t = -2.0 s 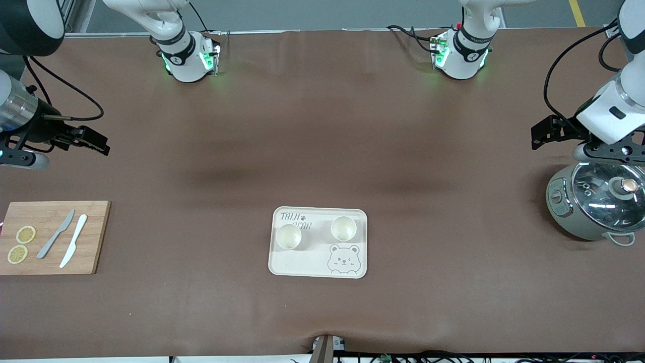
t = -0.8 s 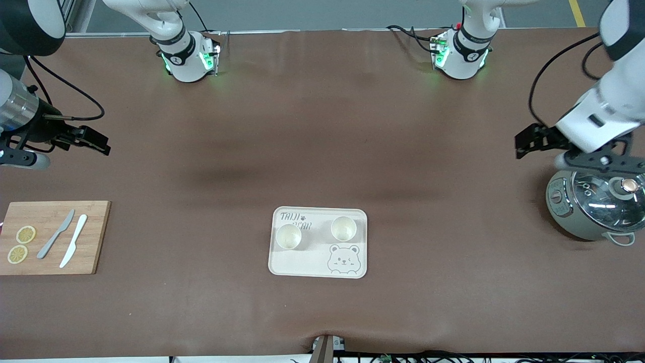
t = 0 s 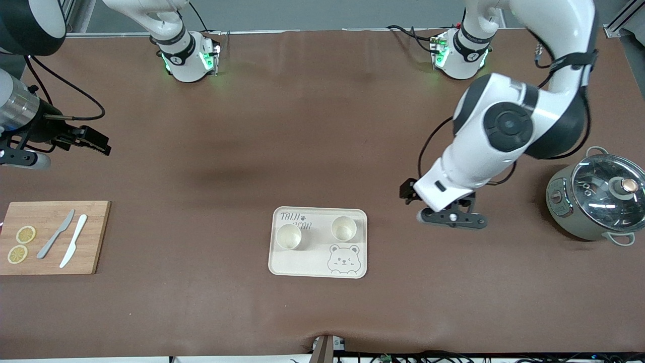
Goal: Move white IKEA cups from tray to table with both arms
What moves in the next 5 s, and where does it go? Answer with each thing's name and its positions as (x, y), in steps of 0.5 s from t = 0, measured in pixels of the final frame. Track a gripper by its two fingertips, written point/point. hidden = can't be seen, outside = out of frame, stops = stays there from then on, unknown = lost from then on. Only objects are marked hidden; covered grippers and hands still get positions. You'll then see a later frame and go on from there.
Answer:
robot's left gripper: (409, 201)/(445, 205) (378, 212)/(411, 216) (363, 224)/(395, 227) (354, 230)/(384, 234) (346, 231)/(375, 234) (344, 228)/(372, 232) (344, 228)/(371, 232) (342, 229)/(370, 233) (340, 229)/(365, 232) (347, 227)/(350, 227) (352, 228)/(353, 228)

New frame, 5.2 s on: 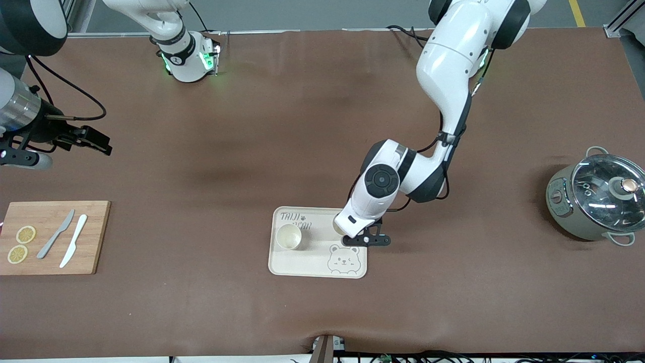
white cup: (346, 224) (375, 210) (405, 197) (441, 185) (465, 168) (481, 157) (498, 153) (501, 155) (497, 159) (495, 162) (494, 164)
robot's left gripper: (354, 227)/(355, 227) (380, 212)/(381, 212) (419, 196)/(420, 196) (450, 189)/(452, 189) (474, 171)/(475, 171) (498, 159)/(499, 159) (512, 154)/(513, 155) (510, 159)/(511, 159) (504, 163)/(505, 163) (502, 166)/(503, 166) (501, 168)/(502, 168)
robot's right gripper: (73, 148)/(109, 152) (73, 148)/(110, 152) (116, 149)/(151, 157) (197, 175)/(226, 189) (241, 191)/(266, 208) (250, 206)/(273, 224) (257, 218)/(279, 235) (257, 220)/(279, 237) (263, 222)/(285, 238) (266, 223)/(288, 239) (268, 224)/(289, 239)

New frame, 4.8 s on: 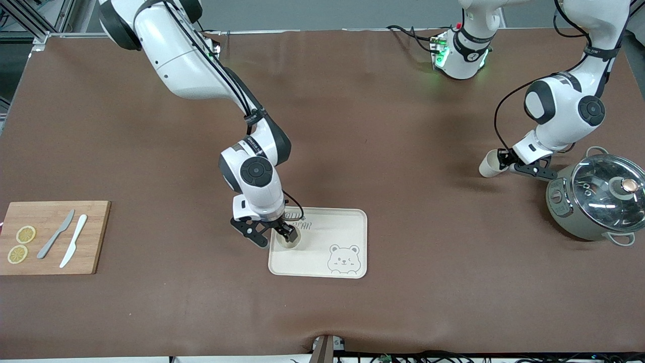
white cup: (288, 237) (288, 237) (288, 237) (288, 237) (288, 237) (281, 232) (235, 205) (161, 178) (131, 175) (140, 185) (155, 195)
robot's left gripper: (501, 168)/(502, 168) (496, 168)/(501, 170) (492, 168)/(505, 171) (493, 169)/(511, 174) (495, 164)/(515, 170) (500, 158)/(524, 165) (506, 170)/(535, 177) (482, 184)/(513, 187) (475, 165)/(510, 167) (481, 139)/(520, 140) (511, 134)/(553, 136)
robot's right gripper: (267, 224)/(288, 239) (271, 225)/(290, 239) (278, 232)/(284, 236) (281, 234)/(281, 235) (281, 234)/(282, 235) (276, 228)/(277, 229) (227, 200)/(229, 201) (147, 176)/(148, 176) (114, 176)/(116, 176) (135, 185)/(136, 185) (149, 197)/(150, 197)

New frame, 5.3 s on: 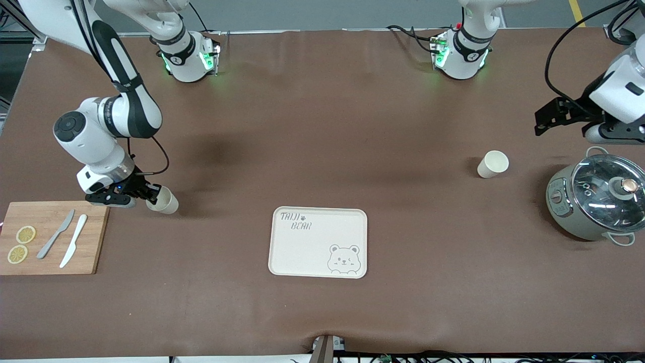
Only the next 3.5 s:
robot's left gripper: (538, 133)/(581, 134) (529, 137)/(571, 138) (526, 140)/(568, 142) (528, 143)/(570, 145) (527, 147)/(568, 149) (526, 152)/(567, 153) (523, 152)/(564, 154) (521, 152)/(561, 154)
robot's right gripper: (153, 202)/(154, 202) (157, 208)/(158, 208) (159, 210)/(160, 210) (158, 210)/(162, 210) (146, 208)/(169, 210) (114, 181)/(144, 183) (77, 147)/(113, 147) (64, 140)/(101, 140)

